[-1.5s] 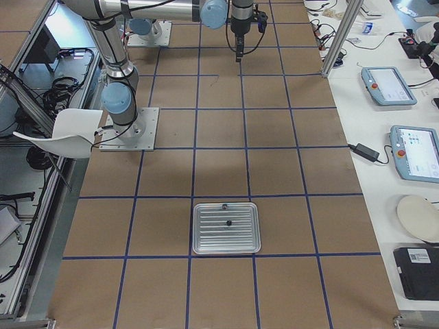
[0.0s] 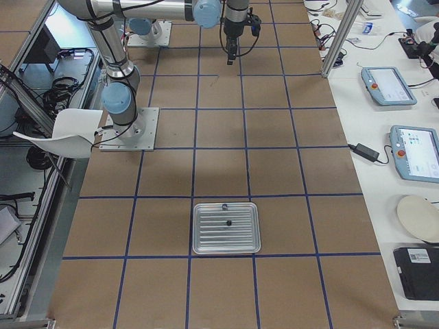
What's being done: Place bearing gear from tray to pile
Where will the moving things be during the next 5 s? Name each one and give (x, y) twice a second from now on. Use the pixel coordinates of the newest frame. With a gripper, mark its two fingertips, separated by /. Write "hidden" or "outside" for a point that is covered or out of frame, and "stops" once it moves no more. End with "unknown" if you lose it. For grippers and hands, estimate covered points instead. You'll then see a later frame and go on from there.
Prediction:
small black bearing gear: (229, 223) (229, 223) (229, 223) (229, 223) (229, 223) hidden hidden hidden hidden (237, 213) (238, 161)
robot's right gripper: (228, 50)/(229, 64) (233, 73)/(237, 90) (234, 134)/(243, 153) (228, 183)/(238, 203) (223, 209)/(232, 227) (222, 215)/(230, 231) (224, 219)/(231, 232) (225, 221)/(230, 231) (226, 222)/(229, 227) (232, 207)/(235, 211) (245, 145)/(247, 150)

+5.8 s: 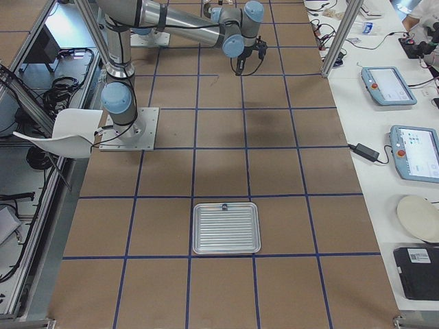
small black bearing gear: (238, 75) (231, 69) (227, 65) hidden hidden hidden hidden (228, 67) (228, 67) (229, 67) (230, 61)
robot's left gripper: outside/(221, 5) outside/(220, 7) (223, 0)/(222, 9) (228, 4)/(227, 13) (232, 19)/(230, 29) (233, 41)/(231, 51) (234, 51)/(231, 61) (233, 56)/(230, 65) (232, 59)/(230, 67) (231, 61)/(230, 66) (232, 61)/(231, 63)
robot's right gripper: (238, 72)/(238, 75) (230, 60)/(229, 63) (228, 60)/(227, 64) (238, 62)/(240, 74) (246, 90)/(255, 103) (240, 133)/(255, 147) (227, 179)/(245, 190) (216, 203)/(236, 210) (215, 205)/(233, 211) (217, 206)/(230, 210) (222, 207)/(227, 209)

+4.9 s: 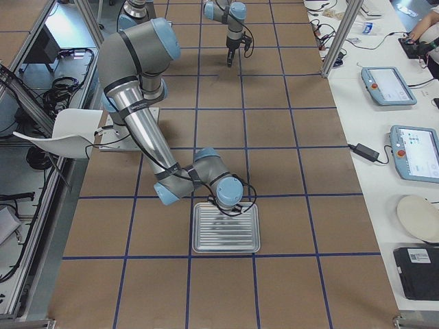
small black bearing gear: (229, 66) (233, 48) (237, 31) (241, 17) hidden hidden hidden hidden hidden hidden hidden
small dark grey bearing gear: hidden hidden hidden (243, 103) (234, 80) (228, 65) stops
robot's left gripper: (231, 62)/(230, 65) (238, 51)/(237, 53) (245, 28)/(245, 31) (239, 13)/(239, 15) (228, 8)/(228, 10) (226, 10)/(225, 12) (226, 8)/(225, 14) (234, 6)/(233, 14) (238, 20)/(238, 28) (233, 41)/(233, 50) (229, 54)/(227, 63)
robot's right gripper: (221, 207)/(227, 209) (226, 199)/(232, 201) (237, 148)/(241, 152) (241, 95)/(244, 98) (231, 66)/(232, 69) (225, 63)/(226, 66) (228, 62)/(229, 68) (237, 62)/(240, 74) (239, 62)/(242, 77) (239, 55)/(239, 67) (236, 50)/(236, 63)

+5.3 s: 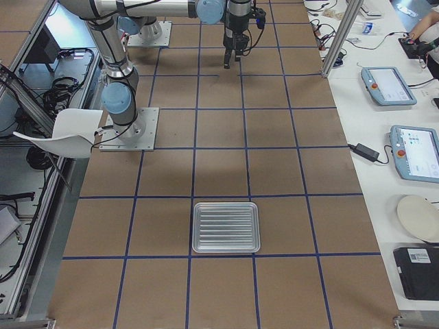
robot's left gripper: (229, 58)/(227, 67) (229, 62)/(227, 69) (228, 64)/(227, 68) (230, 61)/(230, 64) (242, 32)/(241, 34) (241, 7)/(241, 9) (230, 5)/(230, 6) (227, 8)/(226, 10) (225, 9)/(224, 10) stops

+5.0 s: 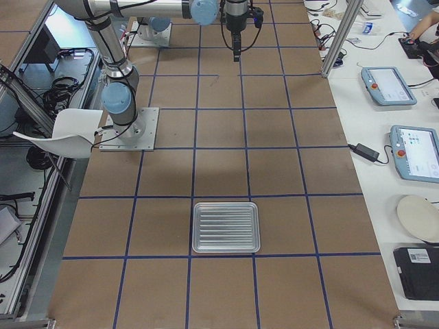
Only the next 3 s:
robot's left gripper: (222, 9)/(222, 11) (225, 6)/(222, 11) outside/(231, 4) outside outside outside outside

